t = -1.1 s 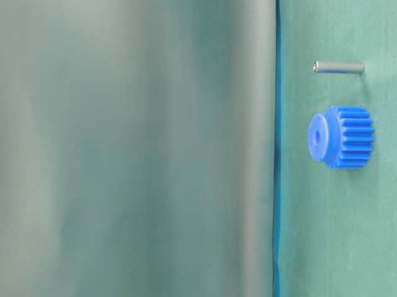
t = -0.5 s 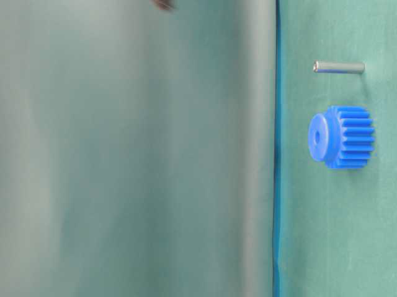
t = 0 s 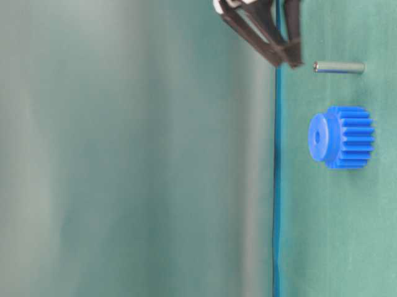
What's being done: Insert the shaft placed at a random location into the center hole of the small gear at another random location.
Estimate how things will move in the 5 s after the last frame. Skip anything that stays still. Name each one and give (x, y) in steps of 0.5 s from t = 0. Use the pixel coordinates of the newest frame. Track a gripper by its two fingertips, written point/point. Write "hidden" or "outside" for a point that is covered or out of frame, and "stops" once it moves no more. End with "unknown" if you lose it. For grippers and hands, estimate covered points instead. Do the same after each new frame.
silver metal shaft: (339, 67) (339, 67) (328, 71) (279, 81) (266, 133) (276, 146) (290, 145) (278, 141) (276, 139) (297, 139) (303, 139)
black and white robot gripper: (298, 66)/(279, 65) (324, 78)/(316, 76) (312, 82)/(304, 80) (265, 92)/(258, 90) (252, 145)/(247, 141) (263, 159)/(258, 155) (277, 160)/(271, 156) (265, 156)/(259, 152) (263, 155)/(257, 151) (284, 155)/(278, 151) (290, 154)/(284, 150)

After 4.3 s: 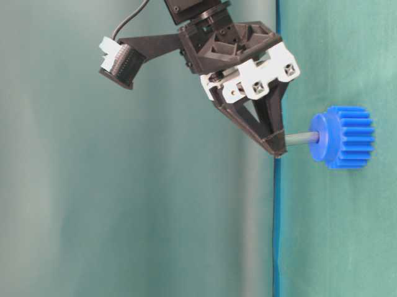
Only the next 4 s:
silver metal shaft: (295, 139) (301, 139) (307, 139) (313, 139) (322, 138) (332, 137) (336, 137) stops
black and white robot gripper: (282, 155)/(275, 152) (288, 154)/(281, 151) (294, 154)/(287, 150) (300, 153)/(293, 149) (309, 152)/(303, 148) (319, 152)/(303, 146) (275, 158)/(256, 147) (226, 128)/(210, 121) (208, 28)/(195, 36)

